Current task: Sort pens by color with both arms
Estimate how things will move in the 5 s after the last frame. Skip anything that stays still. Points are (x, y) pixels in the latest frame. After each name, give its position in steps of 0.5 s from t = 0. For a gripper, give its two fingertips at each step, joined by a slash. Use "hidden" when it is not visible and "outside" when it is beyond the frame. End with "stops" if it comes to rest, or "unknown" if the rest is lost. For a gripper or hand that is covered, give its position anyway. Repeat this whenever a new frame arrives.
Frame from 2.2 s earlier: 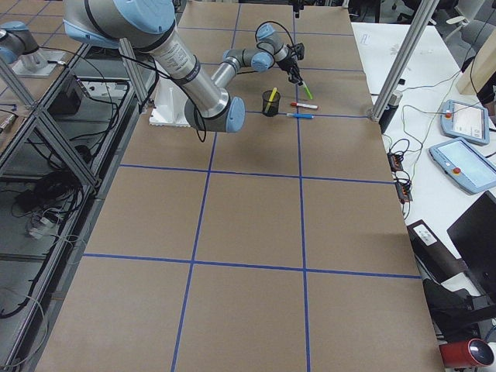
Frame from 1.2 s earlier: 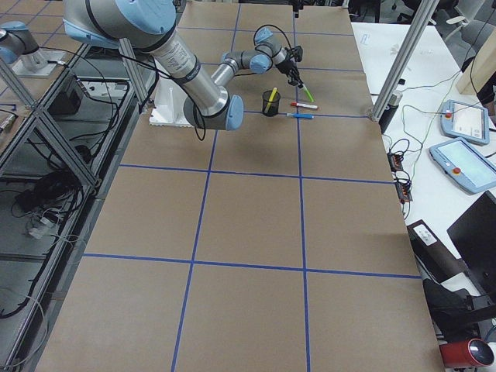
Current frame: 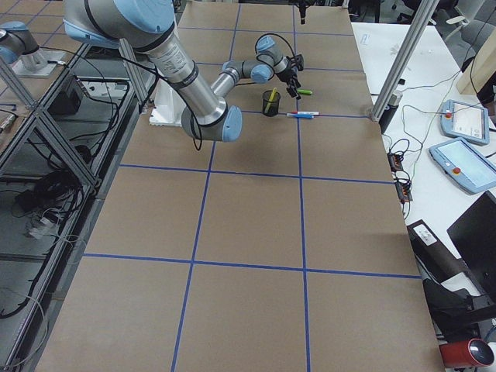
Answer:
robot's left gripper: (302, 15)/(302, 22) (298, 33)/(301, 40) (285, 54)/(289, 62) (275, 71)/(279, 78) (278, 85)/(282, 93) (279, 88)/(282, 94) (275, 90)/(277, 95) (271, 87)/(273, 92) (268, 85)/(270, 90) (269, 87)/(271, 92) (272, 88)/(273, 92)
robot's right gripper: (300, 87)/(300, 97) (299, 102)/(301, 115) (304, 119)/(307, 134) (298, 151)/(305, 167) (293, 163)/(303, 178) stops

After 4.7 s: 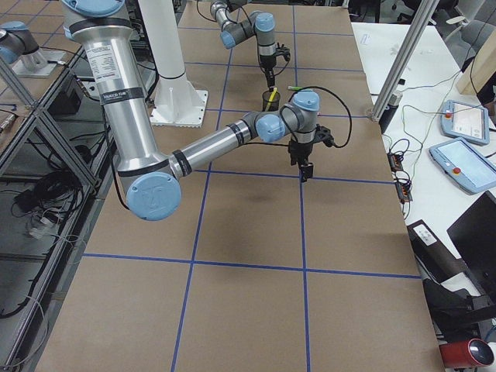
yellow highlighter pen: (270, 99) (270, 99) (270, 99) (270, 90) (270, 81) (270, 73) (279, 69) (287, 65) (291, 66) (293, 71) (294, 76)
robot's left gripper: (270, 88)/(271, 92) (272, 88)/(274, 92) (274, 88)/(275, 92) (274, 89)/(275, 91) (275, 85)/(275, 87) (276, 60)/(277, 61) (289, 50)/(289, 52) (295, 56)/(294, 59) (303, 60)/(302, 62) (305, 64)/(305, 66) (302, 68)/(302, 70)

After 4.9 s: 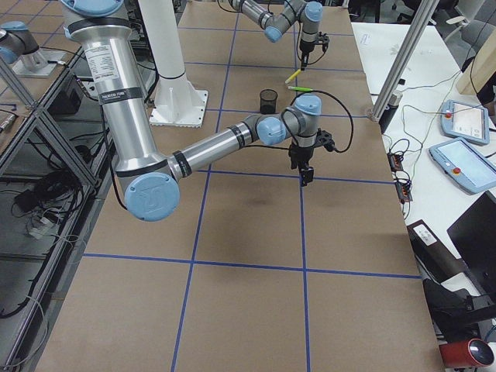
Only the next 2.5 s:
robot's left gripper: (302, 68)/(302, 70) (301, 69)/(301, 71) (302, 69)/(301, 71) (302, 66)/(301, 73) (306, 45)/(305, 55) (316, 7)/(313, 18)
robot's right gripper: (294, 170)/(303, 186) (294, 170)/(303, 186) (294, 169)/(303, 185) (294, 169)/(303, 185) (299, 187)/(308, 205) (304, 226)/(313, 249)

